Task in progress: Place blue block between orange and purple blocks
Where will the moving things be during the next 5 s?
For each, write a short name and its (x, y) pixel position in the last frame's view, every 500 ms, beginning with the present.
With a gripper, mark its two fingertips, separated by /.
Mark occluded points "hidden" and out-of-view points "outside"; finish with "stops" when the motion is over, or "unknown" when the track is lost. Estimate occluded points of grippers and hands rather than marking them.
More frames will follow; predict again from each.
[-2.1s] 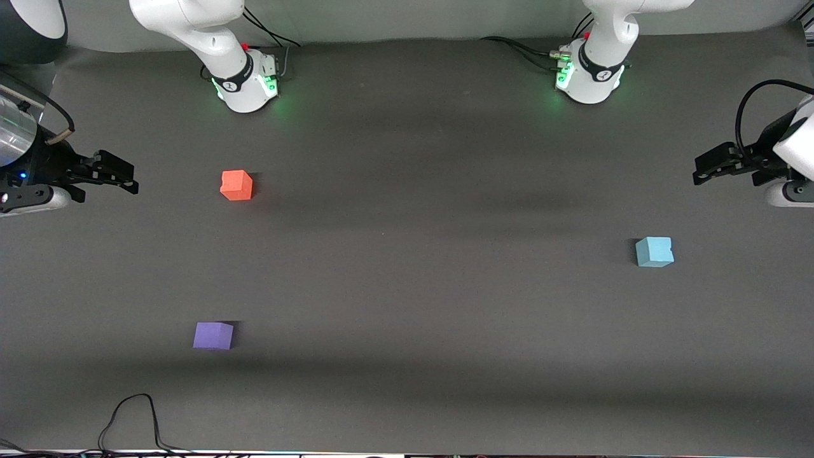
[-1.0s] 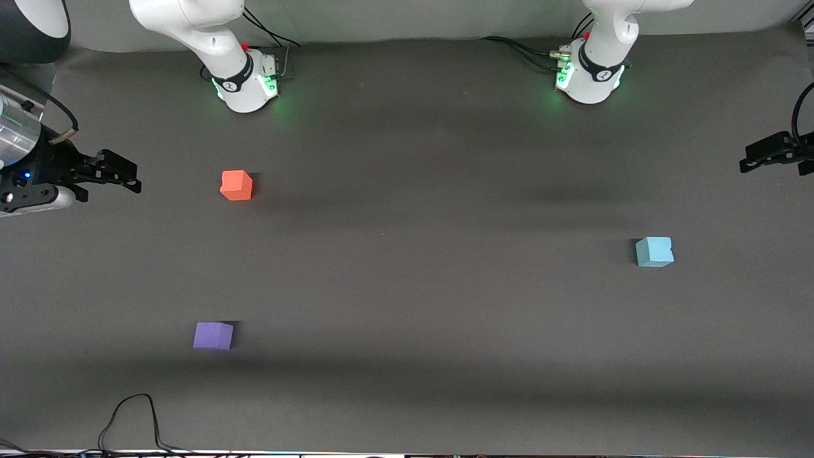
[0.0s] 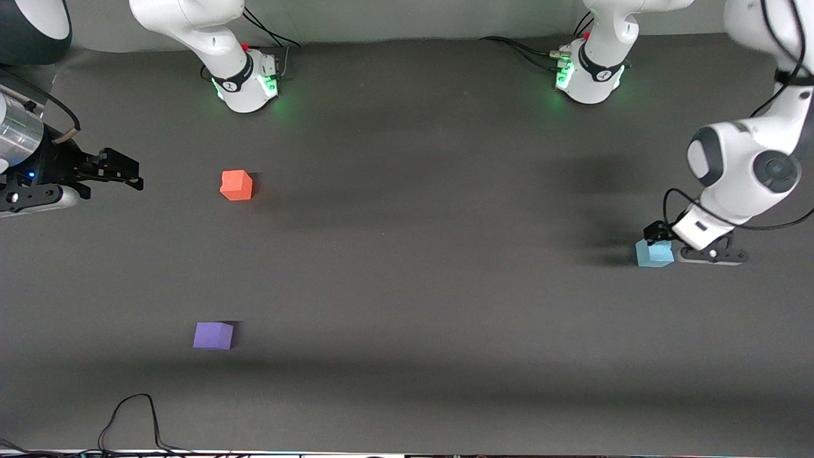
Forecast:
light blue block: (655, 252) (655, 252) (671, 244) (697, 230) (549, 224) (444, 219) (391, 217) (388, 223) hidden (388, 223) (388, 223)
robot's left gripper: (650, 244)/(687, 246) (640, 251)/(671, 253) (652, 256)/(673, 257) (692, 228)/(719, 229) (538, 221)/(564, 218) (404, 206)/(427, 202) (377, 217)/(397, 215) (373, 222)/(396, 219) (379, 228)/(416, 221) (559, 251)/(604, 244) (719, 234)/(770, 234)
robot's right gripper: (91, 194)/(140, 186) (93, 194)/(141, 186) (93, 194)/(141, 186) (92, 195)/(140, 187) (89, 195)/(138, 187) (89, 195)/(137, 187) (89, 195)/(137, 187) (89, 195)/(138, 187) (91, 195)/(139, 187) (146, 188)/(192, 177) (304, 151)/(351, 144)

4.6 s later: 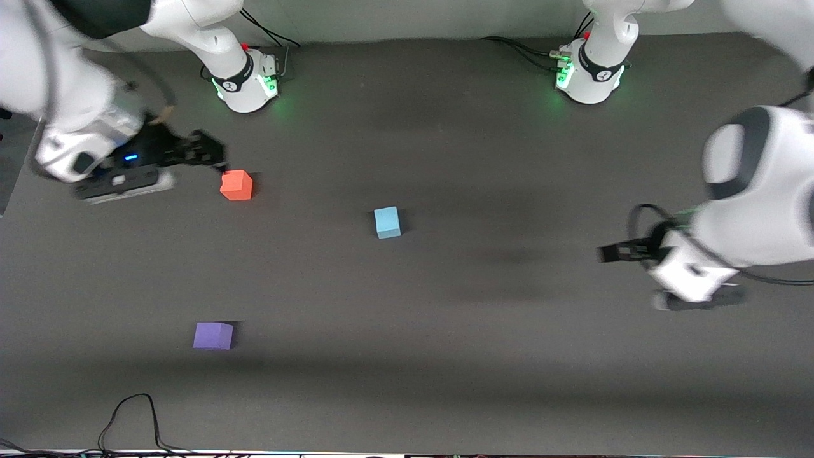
light blue block: (388, 223) (388, 223) (388, 223) (388, 223) (388, 223) (388, 223) (388, 223) (373, 220) (319, 218) (238, 232) (132, 224)
robot's left gripper: (603, 256)/(648, 251) (742, 219)/(795, 219) (740, 179)/(798, 181) (719, 174)/(778, 177) (711, 176)/(769, 176) stops
robot's right gripper: (177, 180)/(223, 171) (328, 153)/(374, 146) (357, 172)/(400, 165) (362, 206)/(399, 199) (367, 223)/(400, 218) (369, 227)/(401, 223) (379, 226)/(397, 225) (371, 225)/(391, 224) (304, 215)/(330, 213) (230, 234)/(257, 233) (114, 228)/(138, 227)

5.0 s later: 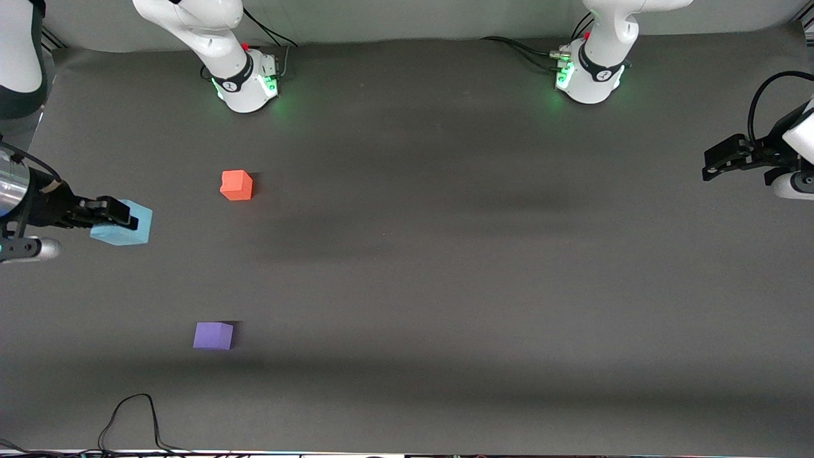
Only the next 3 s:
light blue block: (122, 223) (157, 229) (209, 258) (218, 262) (226, 266) stops
robot's right gripper: (111, 227)/(135, 225) (146, 232)/(168, 231) (200, 261)/(218, 261) (217, 269)/(234, 268) (215, 268)/(245, 267) (178, 250)/(215, 245) (126, 213)/(170, 204)

